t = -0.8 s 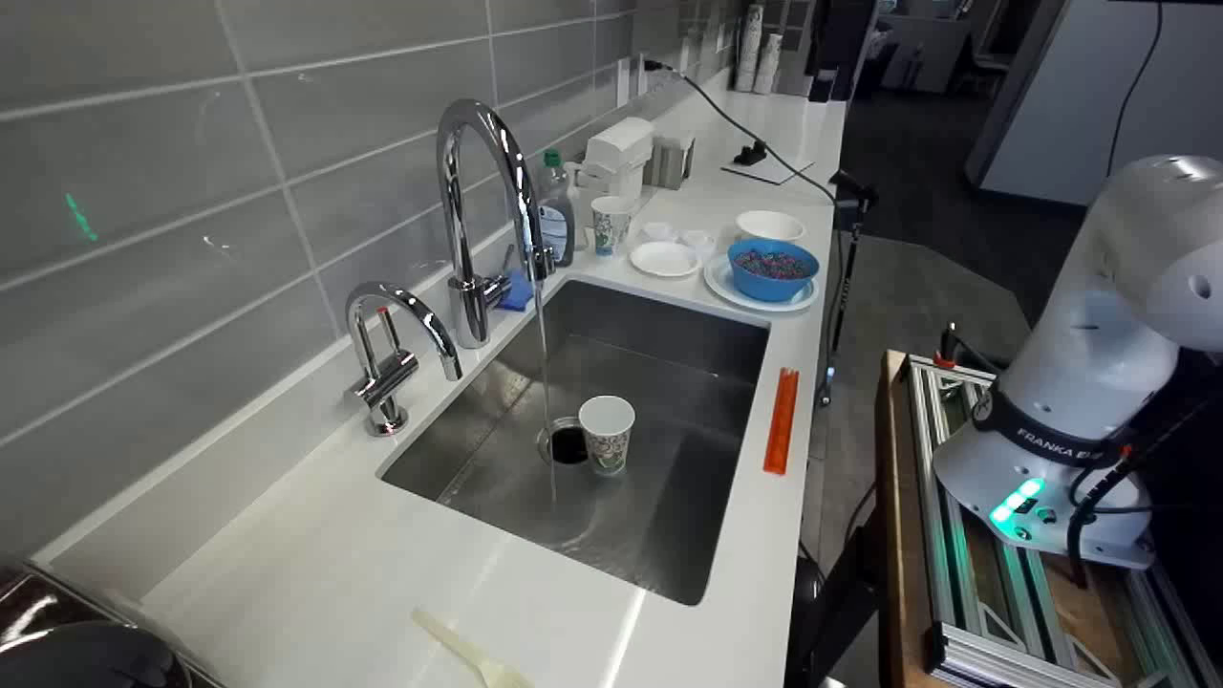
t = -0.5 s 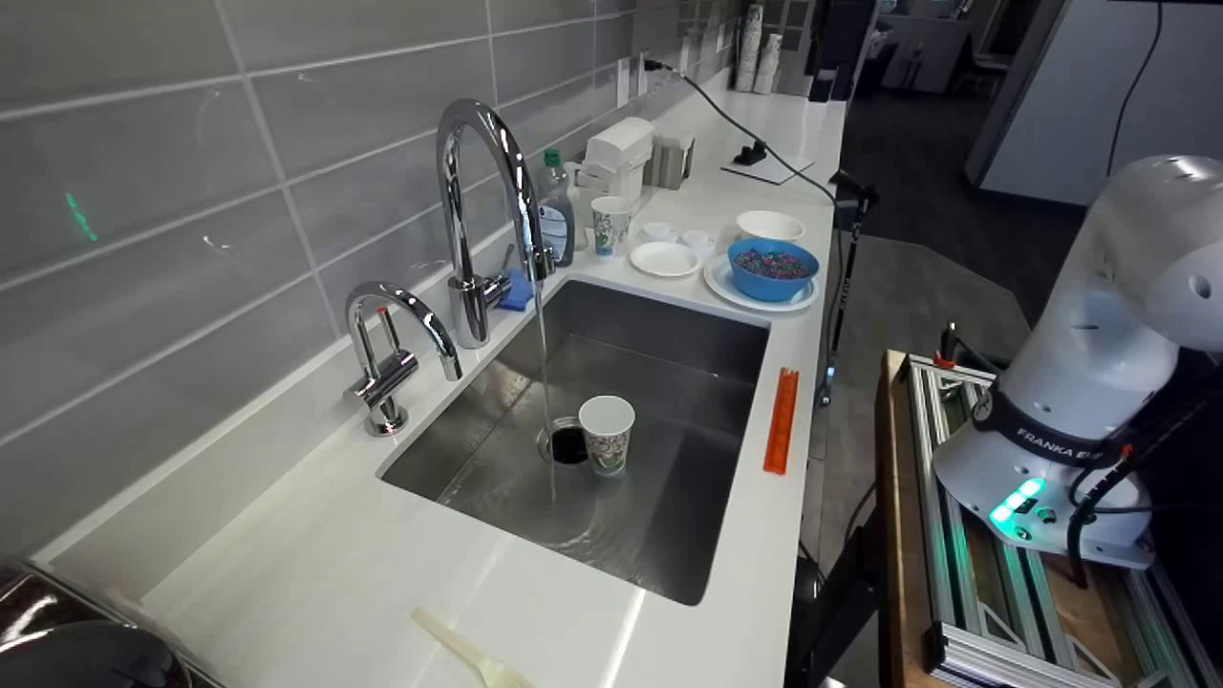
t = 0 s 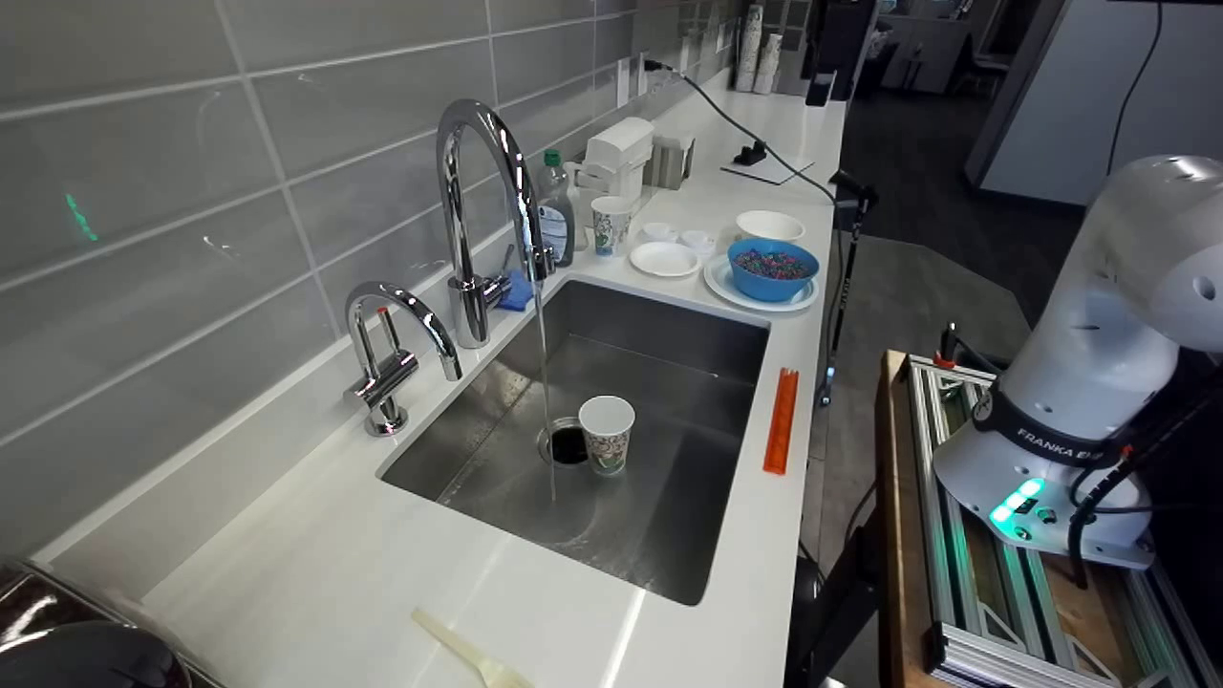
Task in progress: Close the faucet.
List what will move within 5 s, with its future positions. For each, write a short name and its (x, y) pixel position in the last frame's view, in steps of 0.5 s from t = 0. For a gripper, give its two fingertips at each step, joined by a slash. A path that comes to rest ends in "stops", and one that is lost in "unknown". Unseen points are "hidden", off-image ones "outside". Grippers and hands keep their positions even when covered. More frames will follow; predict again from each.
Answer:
gripper: (808, 78)/(814, 104) (717, 134)/(727, 164) (674, 171)/(680, 201) (674, 169)/(679, 198) (631, 197)/(626, 221) (581, 224)/(568, 244) (559, 224)/(543, 242) (547, 226)/(527, 242) (527, 237)/(504, 250) (515, 247)/(491, 257) (504, 254)/(491, 260)

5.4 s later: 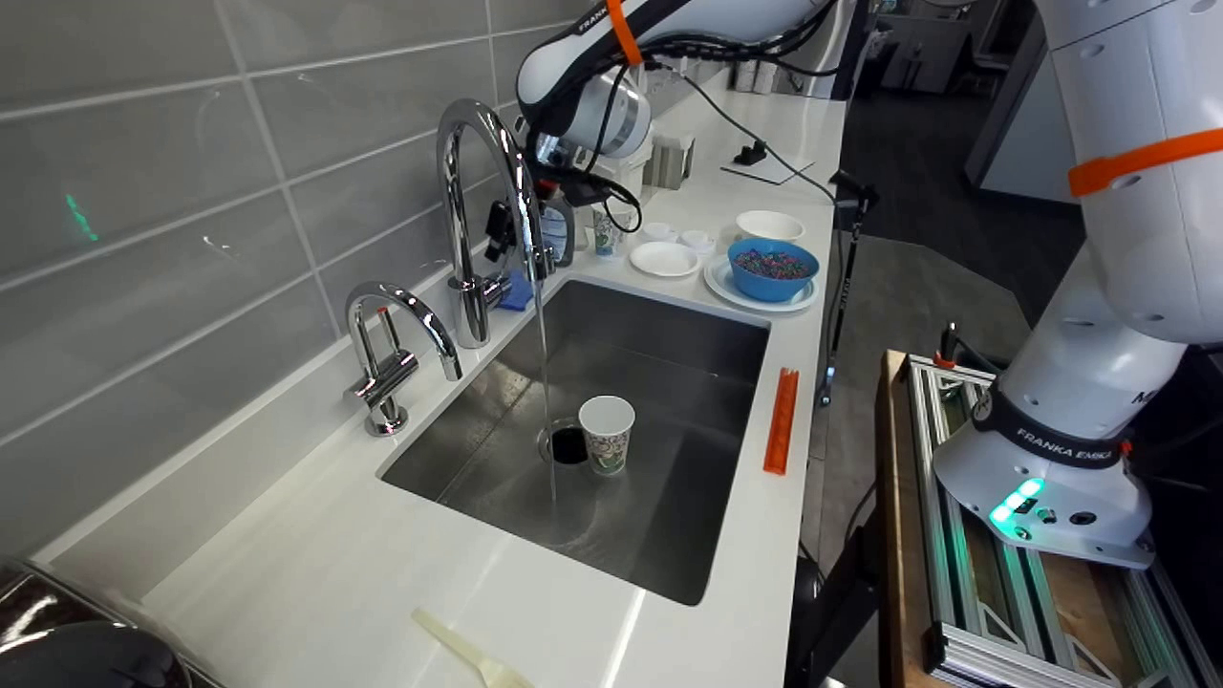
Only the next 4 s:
gripper: (506, 254)/(492, 259) (505, 254)/(501, 256) (506, 255)/(502, 256) (505, 254)/(501, 256) (482, 260)/(479, 262) (504, 245)/(489, 255) (561, 232)/(542, 252) (607, 237)/(593, 263) (624, 250)/(613, 276)

